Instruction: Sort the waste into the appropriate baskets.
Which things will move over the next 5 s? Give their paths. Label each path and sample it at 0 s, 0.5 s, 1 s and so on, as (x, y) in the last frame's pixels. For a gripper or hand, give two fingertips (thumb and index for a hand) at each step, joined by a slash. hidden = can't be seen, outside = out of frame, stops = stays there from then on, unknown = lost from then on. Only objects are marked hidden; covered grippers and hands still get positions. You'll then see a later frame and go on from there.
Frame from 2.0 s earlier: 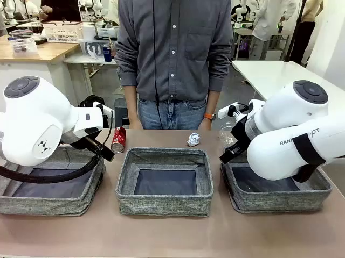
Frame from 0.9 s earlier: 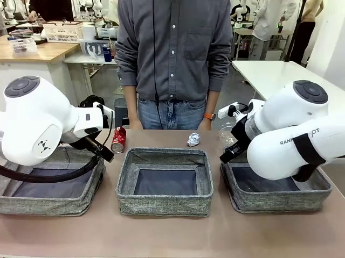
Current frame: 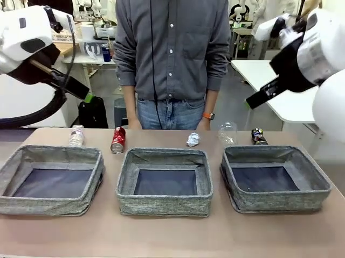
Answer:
hand on the left: (141, 137)/(136, 144) (142, 137)/(137, 144) (142, 136)/(137, 143) (143, 134)/(138, 140) (145, 123)/(137, 128) (141, 103)/(126, 111) (139, 110)/(122, 121) stops
robot's left gripper: (90, 99)/(65, 88) (87, 93)/(81, 104) (49, 71)/(54, 100) (47, 69)/(54, 100) (47, 70)/(53, 101) (47, 71)/(53, 101) (47, 70)/(53, 101) (49, 73)/(54, 102) (99, 100)/(77, 106) (97, 108)/(72, 108) (97, 108)/(72, 108)
robot's right gripper: (269, 92)/(245, 105) (268, 109)/(255, 97) (281, 101)/(278, 71) (283, 102)/(280, 71) stops

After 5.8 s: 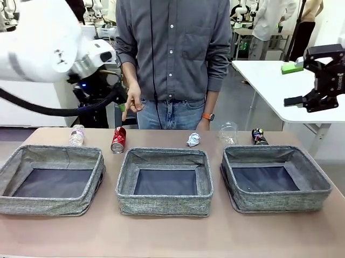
red soda can: (119, 140) (119, 140) (119, 140) (119, 140) (118, 140) (118, 140) (103, 134) (82, 123) (83, 122) (121, 99) (152, 64)
hand on the left: (140, 110)/(123, 120) (140, 110)/(124, 120) (140, 110)/(124, 120) (141, 110)/(125, 121) (141, 110)/(126, 121) (141, 110)/(126, 121) (138, 121)/(127, 130) (134, 135)/(128, 142) (131, 136)/(127, 142) (132, 136)/(128, 142) (139, 136)/(134, 143)
hand on the right: (196, 135)/(201, 142) (196, 135)/(201, 142) (196, 135)/(201, 142) (196, 135)/(201, 142) (196, 135)/(201, 142) (196, 135)/(200, 142) (194, 135)/(198, 142) (190, 134)/(194, 141) (188, 133)/(192, 140) (190, 133)/(194, 141) (196, 134)/(201, 141)
robot's left gripper: (122, 111)/(98, 110) (121, 116)/(98, 119) (125, 128)/(104, 131) (127, 144)/(106, 146) (123, 149)/(112, 150) (124, 148)/(112, 149) (122, 144)/(110, 145) (93, 133)/(75, 131) (91, 133)/(74, 131) (135, 113)/(114, 113) (162, 62)/(139, 60)

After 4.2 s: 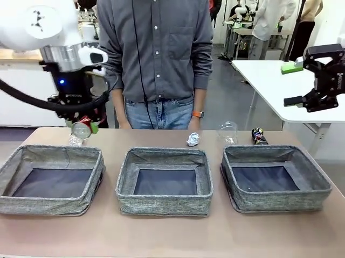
red soda can: (84, 124) (146, 83) (156, 51) (160, 40) (160, 40) (160, 40) (160, 40) (160, 40) (160, 41) (159, 79) (158, 140)
hand on the left: (132, 136)/(128, 142) (133, 136)/(129, 142) (142, 136)/(138, 143) (144, 136)/(140, 143) (144, 136)/(139, 143) (145, 133)/(141, 140) (153, 121)/(150, 130) (167, 121)/(157, 137) (173, 120)/(160, 138) stops
hand on the right: (188, 133)/(192, 140) (191, 134)/(196, 141) (200, 134)/(204, 141) stops
robot's left gripper: (95, 133)/(78, 132) (159, 89)/(136, 89) (168, 53)/(145, 50) (173, 51)/(150, 49) (173, 51)/(150, 49) (173, 51)/(150, 49) (173, 51)/(150, 49) (173, 51)/(150, 49) (173, 51)/(150, 49) (170, 83)/(150, 79) (169, 149)/(151, 147)

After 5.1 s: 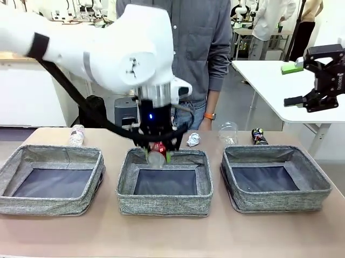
red soda can: (157, 153) (163, 168) (164, 171) (169, 187) stops
hand on the left: (172, 120)/(160, 138) (172, 120)/(159, 137) (171, 120)/(159, 137) (170, 120)/(158, 137) outside outside (128, 134)/(123, 141) (130, 135)/(126, 141) (139, 135)/(134, 142) (143, 136)/(138, 143) (142, 136)/(137, 143)
hand on the right: (198, 134)/(203, 142) (199, 134)/(203, 142) (199, 134)/(203, 142) (198, 134)/(203, 142) (197, 134)/(202, 142) (191, 133)/(196, 140) (185, 131)/(190, 139) (187, 132)/(191, 139) (193, 133)/(197, 140) (196, 133)/(201, 140) (202, 118)/(203, 126)
robot's left gripper: (169, 160)/(151, 158) (176, 178)/(158, 175) (177, 176)/(157, 174) (183, 173)/(153, 169) (181, 163)/(150, 161) (170, 88)/(146, 102) (104, 67)/(96, 98) (99, 69)/(92, 101) stops

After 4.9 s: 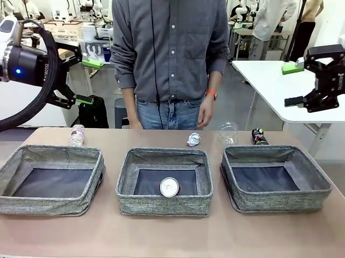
hand on the right: (199, 121)/(198, 127) (210, 106)/(223, 121) (210, 106)/(225, 120) (210, 106)/(225, 120) (210, 105)/(225, 120) (210, 105)/(225, 120) (210, 105)/(225, 119) (209, 105)/(224, 120) stops
robot's right gripper: (284, 102)/(281, 71) (284, 102)/(281, 71) (283, 105)/(275, 79) (286, 121)/(261, 120) (305, 115)/(278, 121) (293, 121)/(268, 128) (254, 124)/(232, 126) (251, 124)/(229, 126) (246, 127)/(225, 127) (241, 133)/(220, 132) (240, 138)/(220, 136)

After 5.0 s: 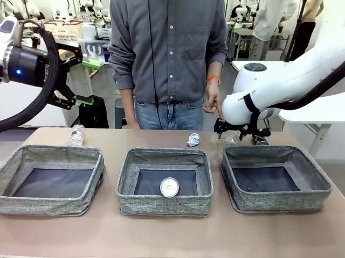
clear plastic cup: (229, 135) (229, 135) (230, 135) (232, 135) (247, 134) (264, 134) (267, 135) (247, 110) (226, 78) (206, 44) (186, 11)
hand on the left: (140, 136)/(135, 143) (140, 136)/(135, 143) (140, 136)/(135, 143) (140, 136)/(135, 143) (138, 136)/(133, 143) (136, 136)/(131, 143) (129, 136)/(125, 143) (129, 136)/(125, 143) (134, 136)/(129, 143) (139, 136)/(134, 143) (144, 136)/(139, 143)
hand on the right: (208, 107)/(222, 121) (208, 107)/(222, 121) (208, 106)/(222, 120) (207, 106)/(222, 120) (204, 117)/(214, 128) (199, 131)/(205, 139) (191, 132)/(196, 140) (191, 133)/(195, 141) (194, 134)/(198, 142) (197, 135)/(201, 142) (201, 135)/(205, 143)
robot's right gripper: (240, 138)/(220, 136) (237, 139)/(220, 137) (236, 139)/(222, 138) (237, 139)/(225, 137) (249, 117)/(236, 115) (273, 125)/(256, 127) (275, 134)/(257, 135) (254, 110)/(234, 114) (219, 86)/(193, 86) (202, 56)/(172, 54) (200, 20)/(170, 17)

